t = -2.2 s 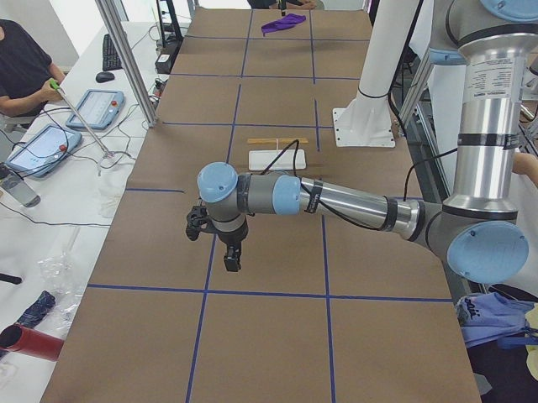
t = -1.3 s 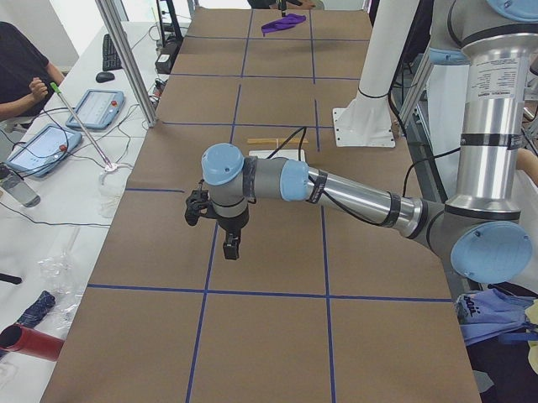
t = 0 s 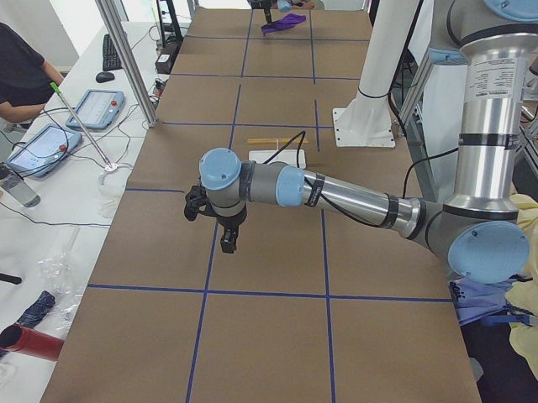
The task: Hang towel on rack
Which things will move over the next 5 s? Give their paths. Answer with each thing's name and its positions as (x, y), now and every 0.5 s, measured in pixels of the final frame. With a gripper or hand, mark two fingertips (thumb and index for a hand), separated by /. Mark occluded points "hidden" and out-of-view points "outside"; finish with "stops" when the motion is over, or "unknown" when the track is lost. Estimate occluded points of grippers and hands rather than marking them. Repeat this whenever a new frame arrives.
purple towel: (283, 23) (282, 23) (275, 23) (268, 23) (269, 30) (268, 47) (272, 58) (276, 68) (273, 72) (270, 74) (268, 76)
robot's left gripper: (233, 248)/(240, 219) (232, 246)/(239, 218) (232, 244)/(240, 216) (234, 225)/(241, 197) (227, 204)/(235, 175) (227, 174)/(232, 147) (228, 136)/(229, 113) (254, 110)/(247, 89) (265, 92)/(254, 78) (269, 89)/(258, 76) (270, 90)/(259, 78)
robot's right gripper: (271, 26)/(269, 20) (272, 27)/(270, 22) (269, 21)/(269, 20) (268, 5)/(268, 5) (269, 9)/(269, 9) (269, 24)/(269, 24) (276, 38)/(276, 38) (275, 47)/(275, 47) (268, 54)/(268, 54) stops

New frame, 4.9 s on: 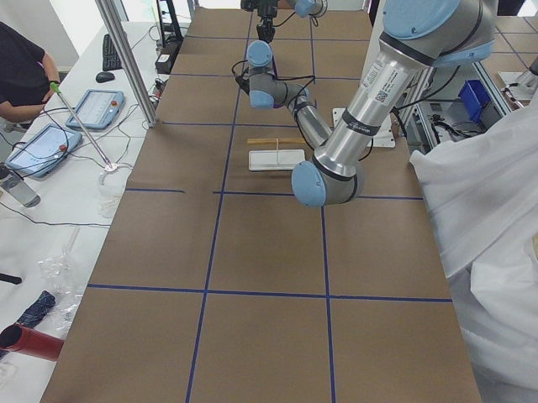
purple towel: (268, 76) (267, 76) (266, 76) (267, 80) (268, 83) (268, 110) (265, 131) (264, 143) (266, 145) stops
human hand on the left: outside outside outside outside (17, 44)/(22, 47) (4, 32)/(8, 35) outside outside outside outside outside
human hand on the right: (45, 97)/(44, 103) (36, 104)/(36, 111) (35, 106)/(35, 112) outside outside outside outside outside outside outside (51, 82)/(53, 88)
robot's left gripper: (269, 90)/(259, 78) (269, 91)/(260, 80) (269, 89)/(261, 81) (266, 86)/(265, 85) (267, 83)/(267, 82) (268, 87)/(268, 87) (263, 105)/(263, 104) (269, 139)/(269, 138) (268, 153)/(268, 153) (266, 176)/(263, 167) (256, 197)/(250, 174)
robot's right gripper: (265, 55)/(265, 55) (261, 52)/(261, 52) (260, 50)/(260, 50) (260, 50)/(260, 50) (260, 50)/(260, 50) (261, 42)/(268, 44) (259, 35)/(267, 37) (257, 31)/(266, 33) (258, 26)/(267, 28) stops

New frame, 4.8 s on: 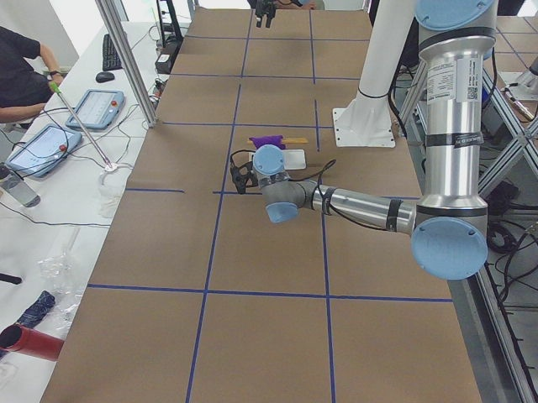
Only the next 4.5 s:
robot's left gripper: (264, 187)/(258, 171) (243, 212)/(241, 187) (221, 247)/(230, 221) (222, 278)/(232, 250) (238, 283)/(244, 254) (237, 281)/(244, 251) (236, 282)/(243, 252) (239, 284)/(246, 254) (231, 276)/(241, 248) (226, 271)/(236, 243)
robot's right gripper: (259, 28)/(267, 28) (263, 24)/(268, 20) (269, 16)/(270, 10) (276, 12)/(273, 5) stops

